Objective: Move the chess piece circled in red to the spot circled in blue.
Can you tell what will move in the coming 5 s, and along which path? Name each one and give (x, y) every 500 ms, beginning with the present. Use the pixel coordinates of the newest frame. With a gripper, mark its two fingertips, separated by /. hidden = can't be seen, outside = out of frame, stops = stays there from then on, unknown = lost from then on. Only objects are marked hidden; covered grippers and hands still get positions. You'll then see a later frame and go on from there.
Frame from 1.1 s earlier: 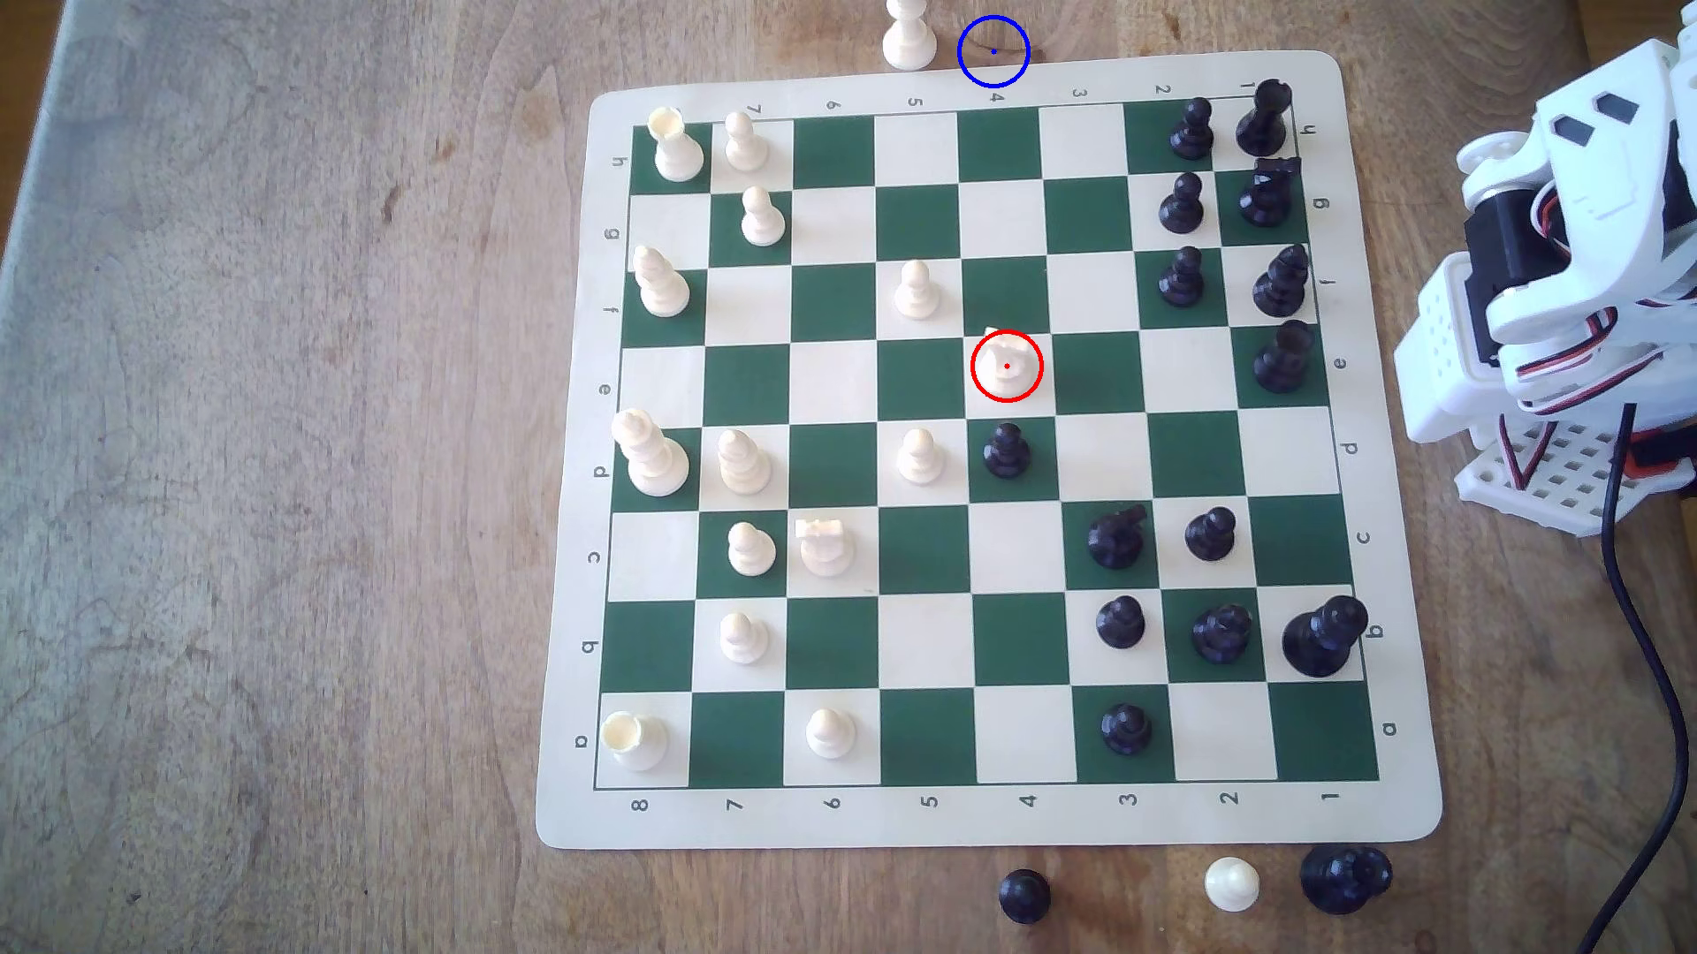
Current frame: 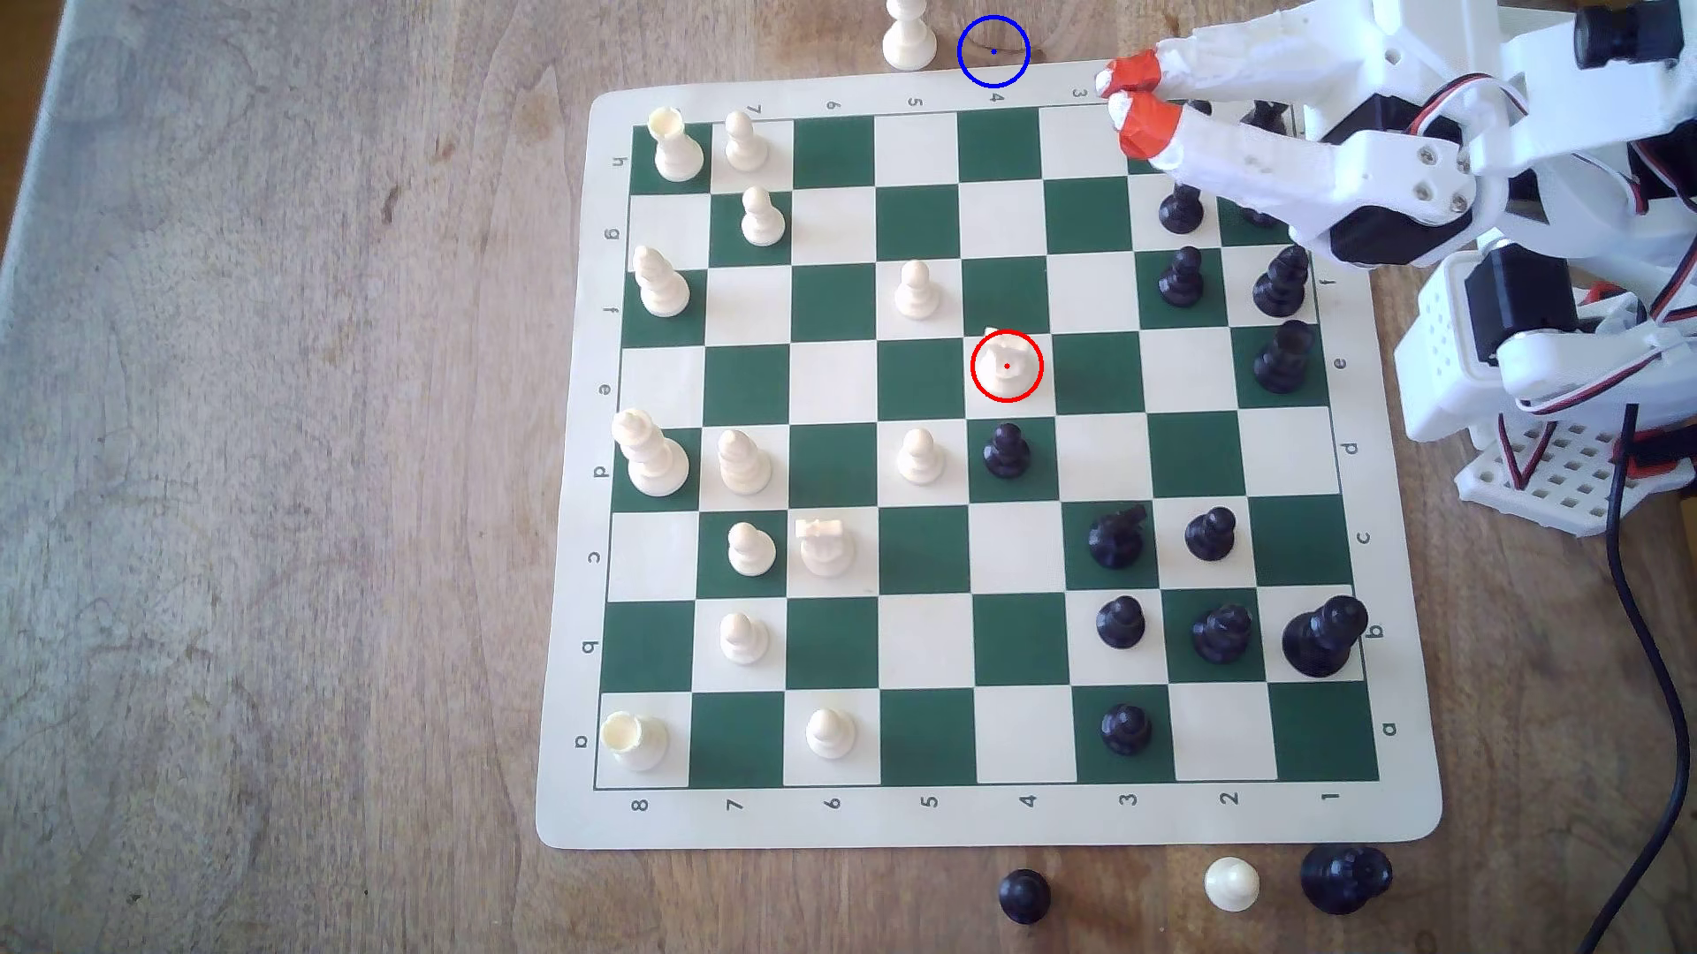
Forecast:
white chess knight: (1005, 363) (1005, 363) (1005, 363) (1005, 363) (1005, 363) (1005, 363) (1005, 363) (1006, 362) (1007, 361) (1011, 329) (1026, 172)
gripper: (1082, 166)/(1082, 166) (1065, 218)/(1065, 198) (1042, 266)/(1047, 226) (1039, 286)/(1049, 229) (1034, 337)/(1041, 292) (1025, 356)/(1033, 314) (997, 377)/(1004, 335) (974, 376)/(981, 340) (975, 376)/(977, 366) (992, 368)/(994, 360) (991, 183)/(995, 176)

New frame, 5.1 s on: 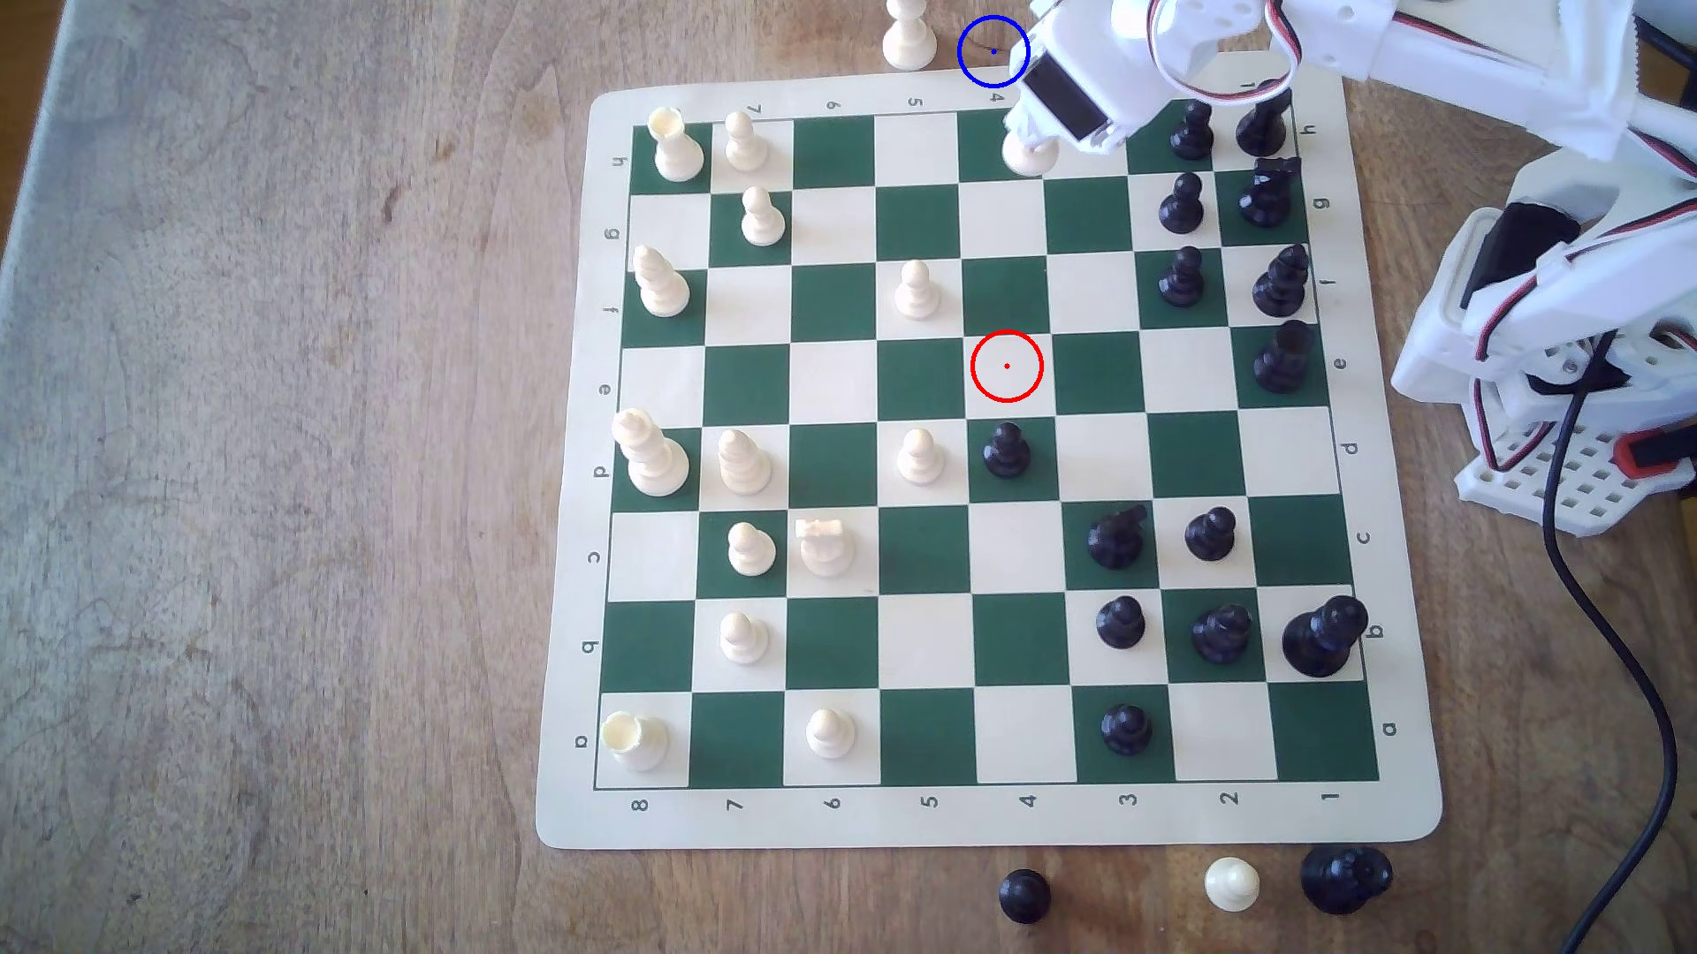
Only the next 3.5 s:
white chess knight: (1029, 140) (1015, 95) (1002, 50) stops
gripper: (1003, 145)/(1007, 138) (1019, 56)/(1025, 50) (973, 52)/(977, 47) (959, 57)/(964, 51) (955, 54)/(959, 49) (961, 43)/(966, 37) (957, 48)/(961, 42) (962, 58)/(985, 27)

